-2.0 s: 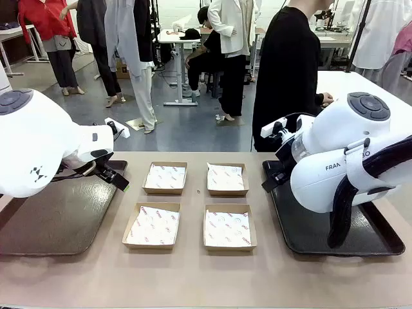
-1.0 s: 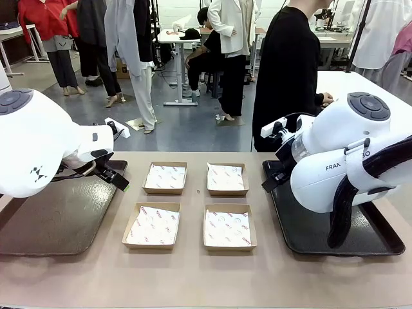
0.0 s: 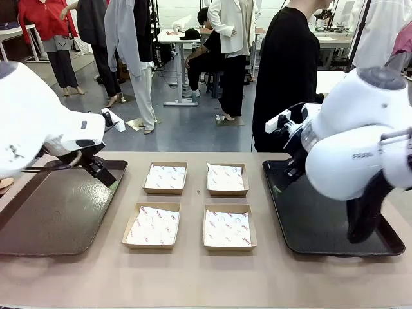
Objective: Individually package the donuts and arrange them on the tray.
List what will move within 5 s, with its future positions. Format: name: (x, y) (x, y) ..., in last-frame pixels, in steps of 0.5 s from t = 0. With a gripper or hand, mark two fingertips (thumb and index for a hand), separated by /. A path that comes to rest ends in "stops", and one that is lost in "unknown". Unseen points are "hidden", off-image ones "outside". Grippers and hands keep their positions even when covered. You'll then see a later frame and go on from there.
small black serving tray: hidden hidden (344, 109) (346, 108) (340, 108) (308, 111) (253, 105) (223, 104) (202, 113) (197, 121) (193, 126)
red glazed donut: hidden hidden hidden hidden (342, 109) (298, 111) (240, 102) (210, 100) (187, 108) (180, 119) (175, 125)
yellow glazed donut: hidden hidden hidden hidden (355, 103) (323, 109) (266, 104) (236, 104) (215, 113) (212, 123) (210, 128)
donut with purple and white sprinkles: hidden hidden (333, 103) (334, 100) (317, 102) (284, 102) (236, 94) (212, 93) (195, 100) (187, 106) (181, 111)
chocolate donut: hidden hidden (332, 97) (333, 93) (330, 97) (307, 102) (262, 97) (238, 96) (221, 104) (218, 110) (214, 114)
hand on the left: outside outside outside outside (319, 116)/(313, 119) (270, 108)/(268, 113) (216, 97)/(213, 102) (189, 94)/(186, 98) (168, 100)/(164, 103) (157, 110)/(153, 113) (149, 116)/(144, 121)
hand on the right: (326, 98)/(332, 100) outside (328, 91)/(334, 91) (339, 87)/(344, 88) (348, 94)/(352, 95) (335, 105)/(339, 106) (286, 102)/(291, 106) (260, 103)/(265, 107) (245, 113)/(248, 116) (244, 120)/(249, 123) (242, 123)/(247, 126)
robot's left gripper: (112, 186)/(94, 168) (72, 188)/(55, 166) (67, 187)/(49, 164) (73, 186)/(56, 169) (42, 149)/(47, 165) (5, 126)/(15, 162) outside outside outside stops
robot's right gripper: (300, 170)/(280, 188) (341, 168)/(319, 189) (338, 170)/(317, 190) (324, 180)/(305, 193) (359, 157)/(365, 136) (393, 174)/(404, 140) (401, 191)/(409, 159) (403, 190)/outside outside stops

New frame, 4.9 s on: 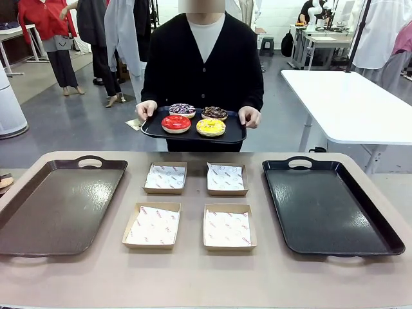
small black serving tray: (194, 126) (191, 129) (191, 128) (196, 122) (201, 117) (203, 116) stops
red glazed donut: (176, 124) (173, 128) (172, 128) (179, 122) (184, 116) (186, 115) stops
yellow glazed donut: (210, 127) (208, 131) (208, 130) (213, 123) (217, 118) (219, 117) stops
donut with purple and white sprinkles: (182, 111) (177, 114) (177, 114) (183, 109) (187, 105) (188, 104) stops
chocolate donut: (214, 114) (210, 116) (210, 115) (215, 110) (218, 106) stops
hand on the left: (150, 115)/(145, 120) (145, 119)/(140, 124) (145, 119)/(140, 124) (152, 113)/(148, 118) (158, 109)/(154, 114) (160, 108)/(156, 113) (162, 108)/(158, 113) stops
hand on the right: (243, 123)/(248, 126) (239, 125)/(245, 127) (239, 124)/(244, 126) (244, 118)/(249, 120) (246, 114)/(251, 116) stops
robot's left gripper: outside outside outside outside outside (27, 143)/(12, 171) (83, 154)/(54, 171) (106, 176)/(73, 184) (122, 201)/(90, 201) (133, 220)/(103, 217) (143, 222)/(112, 219)

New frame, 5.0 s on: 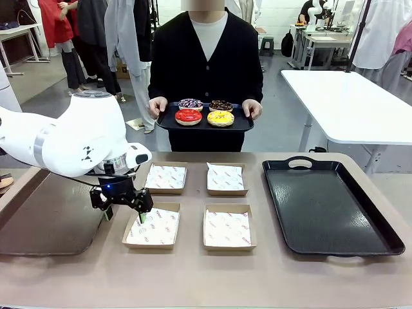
paper-lined cardboard box: (153, 226) (153, 226) (153, 226) (153, 226) (153, 226) (153, 226) (154, 227) (154, 208) (153, 180) (155, 152) (157, 147)
robot's left gripper: (143, 222)/(112, 219) (150, 223)/(119, 221) (150, 223)/(120, 221) (150, 223)/(119, 221) (143, 224)/(128, 223) (139, 226)/(132, 225) (136, 224)/(136, 224) (136, 212)/(136, 212) (129, 174)/(129, 174) (133, 143)/(132, 143) (136, 143)/(136, 143)

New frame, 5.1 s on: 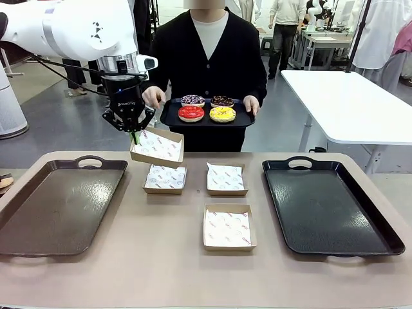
paper-lined cardboard box: (158, 147) (158, 145) (158, 145) (158, 145) (158, 146) (158, 147) (158, 147) (158, 147) (158, 147) (157, 147) (129, 147)
small black serving tray: (207, 114) (208, 115) (209, 117) (210, 118) (212, 120) (212, 121) (211, 122) (205, 122) (201, 120) (202, 119) (205, 117)
red glazed donut: (191, 114) (192, 114) (193, 116) (185, 101) (168, 129) (163, 143) (162, 149) (162, 149) (162, 149) (162, 149) (136, 149)
yellow glazed donut: (223, 115) (223, 116) (224, 118) (225, 120) (227, 121) (228, 122) (227, 123) (221, 122) (216, 121) (218, 120) (221, 117)
donut with purple and white sprinkles: (192, 102) (193, 103) (194, 106) (194, 109) (195, 110) (194, 112) (192, 113) (187, 112) (183, 111) (185, 110) (188, 107)
chocolate donut: (222, 102) (222, 103) (223, 106) (223, 107) (224, 109) (224, 109) (222, 110) (217, 111) (213, 111) (215, 109) (218, 107)
hand on the left: (164, 101)/(158, 107) (196, 102)/(194, 106) (208, 112)/(206, 117) (202, 101)/(195, 104) (188, 130)/(181, 134) (185, 131)/(177, 134) (180, 122)/(173, 125) (160, 118)/(156, 123) (156, 118)/(153, 123) (157, 116)/(154, 121) (161, 113)/(157, 118)
hand on the right: (248, 111)/(254, 113) (248, 112)/(254, 114) (249, 114)/(255, 116) (250, 115)/(255, 118) (251, 115)/(258, 118) (251, 116)/(257, 118) (249, 117)/(256, 119) (245, 118)/(251, 120) (241, 118)/(247, 120) (242, 117)/(248, 119) (245, 114)/(252, 116)
robot's left gripper: (136, 142)/(136, 142) (136, 141)/(136, 141) (136, 141)/(136, 141) (136, 141)/(136, 141) (136, 141)/(136, 141) (136, 141)/(136, 141) (136, 141)/(136, 141) (136, 141)/(136, 141) (136, 141)/(136, 141) (136, 141)/(135, 141) (108, 134)/(108, 134)
robot's right gripper: outside outside outside outside outside outside outside outside outside outside (394, 183)/(391, 154)

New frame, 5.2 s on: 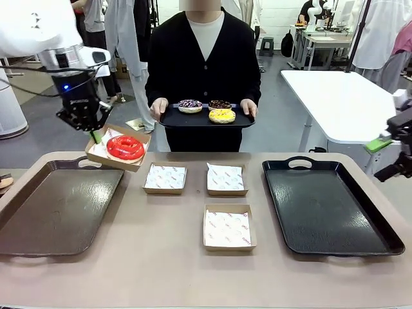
paper-lined cardboard box: (118, 147) (92, 173) (70, 195) (64, 204) (62, 205) (61, 206) (59, 207) (56, 212) (56, 214) (58, 215) (61, 216)
red glazed donut: (126, 149) (100, 175) (79, 197) (74, 206) (72, 207) (69, 209) (67, 210) (64, 214) (64, 216) (66, 217) (70, 219)
robot's left gripper: (96, 143)/(96, 143) (62, 173)/(62, 173) (46, 194)/(45, 194) (43, 198)/(43, 198) (43, 198)/(43, 198) (43, 198)/(43, 198) (37, 201)/(36, 201) (33, 207)/(33, 207) (34, 207)/(34, 207) (35, 209)/(35, 209) (41, 211)/(41, 211)
robot's right gripper: (376, 178)/(365, 151) (328, 186)/(300, 170) (292, 199)/(261, 192) (282, 208)/(251, 201) (282, 207)/(251, 200) (282, 207)/(251, 201) (279, 211)/(245, 208) (271, 223)/(237, 221) (272, 227)/(239, 224) (271, 233)/(238, 229) (270, 232)/(238, 229)

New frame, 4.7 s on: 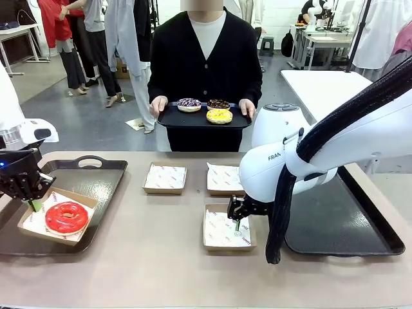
paper-lined cardboard box: (59, 216) (63, 217) (65, 217) (67, 217) (67, 219) (66, 221) stops
paper-lined cardboard box: (229, 227) (229, 227) (229, 227) (229, 227) (230, 227) (231, 227) (231, 227) (232, 208) (234, 174) (227, 163) (220, 152)
red glazed donut: (66, 218) (72, 219) (73, 220) (75, 220) (75, 221) stops
hand on the left: (162, 109)/(158, 115) (161, 109)/(158, 115) (161, 109)/(158, 115) (162, 109)/(158, 115) (162, 109)/(158, 115) (162, 109)/(158, 115) (161, 109)/(158, 115) (161, 109)/(157, 115) (165, 109)/(161, 114) (183, 108)/(179, 113) (201, 106)/(197, 112)
robot's left gripper: (37, 210)/(36, 210) (44, 211)/(43, 211) (45, 211)/(45, 211) (47, 213)/(47, 213) (59, 210)/(39, 210) (62, 210)/(36, 210) (65, 207)/(32, 207) (58, 180)/(28, 191) (33, 158)/(22, 182) (4, 166)/(1, 195) outside
robot's right gripper: (270, 232)/(238, 229) (270, 232)/(238, 229) (270, 232)/(238, 228) (270, 232)/(238, 229) (255, 234)/(251, 233) (256, 234)/(251, 233) (253, 233)/(253, 233) (258, 206)/(257, 206) (256, 169)/(256, 169) (242, 148)/(242, 148) (237, 144)/(236, 144)

